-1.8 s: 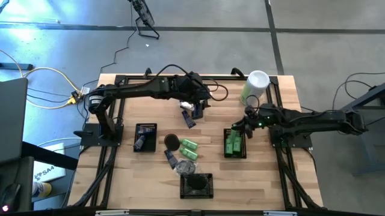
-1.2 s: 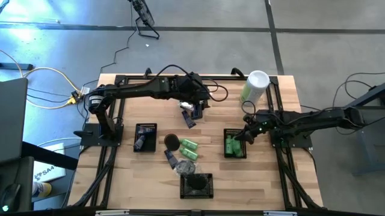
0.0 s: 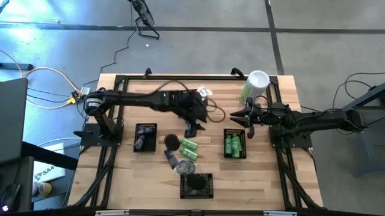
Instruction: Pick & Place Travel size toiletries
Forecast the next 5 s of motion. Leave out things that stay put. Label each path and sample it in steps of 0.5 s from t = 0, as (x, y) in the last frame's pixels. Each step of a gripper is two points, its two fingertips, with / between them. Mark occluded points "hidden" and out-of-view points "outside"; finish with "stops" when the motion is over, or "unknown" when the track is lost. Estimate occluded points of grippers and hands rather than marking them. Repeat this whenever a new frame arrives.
dark blue toiletry tube: (191, 129) (181, 135) (166, 136) (150, 133) (152, 133) (152, 133) hidden hidden hidden hidden hidden
robot's left gripper: (206, 122)/(205, 128) (206, 129)/(205, 131) (185, 130)/(185, 130) (169, 129)/(169, 129) (172, 128)/(172, 128) (174, 121)/(171, 128) (175, 126)/(170, 137) (170, 137)/(163, 148) (170, 146)/(162, 155) stops

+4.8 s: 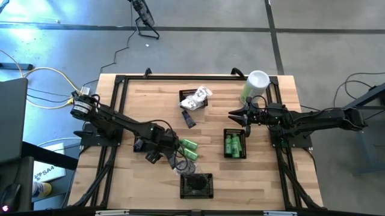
robot's left gripper: (170, 147)/(163, 156) (171, 147)/(163, 157) (171, 149)/(163, 159) (170, 149)/(164, 157) (168, 151)/(164, 155) (168, 151)/(165, 155) (170, 145)/(167, 150) (162, 134)/(159, 139) (148, 126)/(146, 131) (139, 123)/(138, 129) (139, 129)/(138, 134)

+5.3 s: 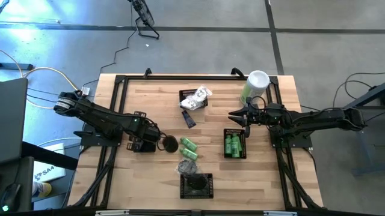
robot's left gripper: (139, 129)/(138, 135) (140, 127)/(138, 135) (141, 122)/(140, 131) (151, 127)/(151, 131) (181, 128)/(181, 128) (187, 128)/(187, 128) (190, 127)/(190, 127) stops

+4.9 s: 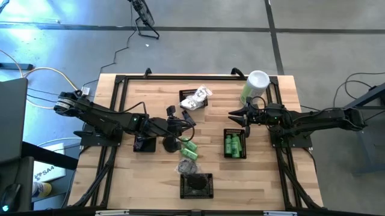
robot's left gripper: (192, 126)/(192, 127) (191, 126)/(191, 127) (181, 135)/(181, 135) (175, 142)/(175, 142) (173, 149)/(173, 150) (172, 151)/(172, 152) (170, 150)/(170, 150) (171, 149)/(171, 150) (170, 147)/(171, 154) stops

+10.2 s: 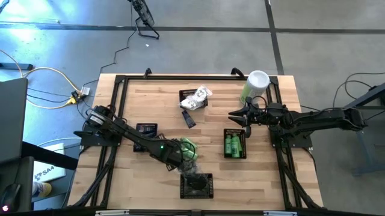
robot's left gripper: (166, 147)/(170, 156) (168, 150)/(170, 155) (169, 151)/(170, 154) (169, 150)/(169, 150) (181, 152)/(181, 152) (177, 144)/(177, 144) (181, 145)/(181, 145) (179, 145)/(179, 145) (173, 143)/(173, 143) (168, 149)/(168, 149) (166, 152)/(166, 152)
robot's right gripper: (228, 117)/(228, 114) (228, 117)/(228, 114) (228, 117)/(228, 114) (228, 117)/(228, 114) (228, 117)/(228, 114) (228, 117)/(228, 114) (228, 118)/(228, 115) (228, 116)/(228, 113) (212, 118)/(212, 116) (197, 125)/(197, 123) (189, 129)/(189, 127)

